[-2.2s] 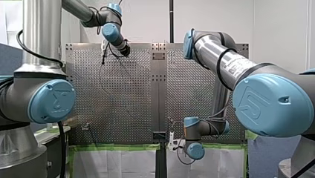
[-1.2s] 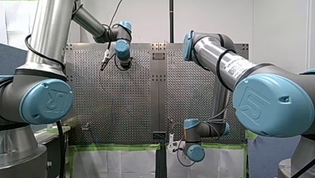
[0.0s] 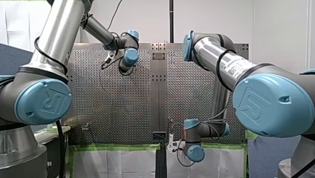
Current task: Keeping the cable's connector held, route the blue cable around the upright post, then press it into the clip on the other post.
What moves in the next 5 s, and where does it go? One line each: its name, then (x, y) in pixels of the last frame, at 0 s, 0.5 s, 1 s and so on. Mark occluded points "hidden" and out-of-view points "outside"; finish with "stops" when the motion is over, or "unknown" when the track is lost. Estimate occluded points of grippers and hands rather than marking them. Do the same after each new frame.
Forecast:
robot's left gripper: (125, 68) (127, 76) (125, 76) (126, 77) (126, 86) (127, 89) (125, 98) (126, 105) (129, 111) (133, 117) (139, 121)

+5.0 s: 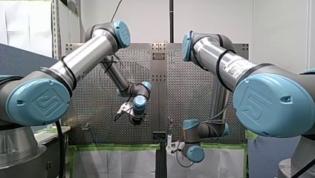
robot's left gripper: (139, 121) (141, 128) (144, 130) (147, 140) (151, 142) (154, 142) (158, 143) (159, 144) (157, 144) (159, 135) (159, 134)

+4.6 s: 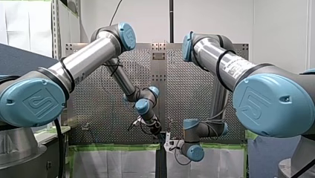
robot's left gripper: (160, 134) (158, 134) (151, 135) (152, 134) (153, 135) (146, 142) (143, 141) (143, 141) stops
robot's right gripper: (176, 143) (176, 143) (176, 143) (175, 143) (172, 142) (171, 142) stops

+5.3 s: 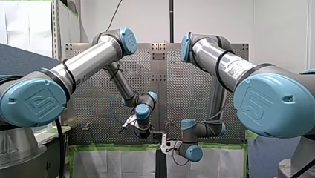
blue cable with connector: (125, 125) (126, 124) (127, 123) (128, 122) (130, 121) (132, 120) (134, 119) (136, 119) (137, 119) stops
robot's left gripper: (147, 137) (150, 133) (152, 131) (156, 131) (160, 128) (162, 128) (164, 125) (165, 124) (165, 125) (163, 123) (162, 126)
robot's right gripper: (170, 143) (174, 145) (176, 140) (179, 129) (182, 130) (185, 128) (188, 127) (191, 127) (195, 125) (196, 126) (199, 127)

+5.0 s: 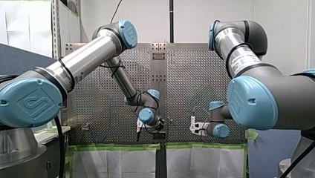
robot's left gripper: (162, 126) (161, 126) (165, 122) (168, 123) (168, 125) (167, 123) (165, 122) (162, 124) (160, 124) (162, 126) (167, 127)
robot's right gripper: (199, 127) (199, 126) (199, 125) (199, 124) (199, 124) (199, 121) (200, 120) (201, 120) stops

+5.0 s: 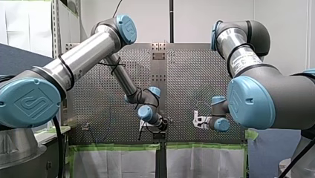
robot's left gripper: (167, 127) (169, 124) (170, 123) (170, 122) (162, 114) (152, 113) (144, 110) (141, 100) (136, 87) (134, 83) (134, 83)

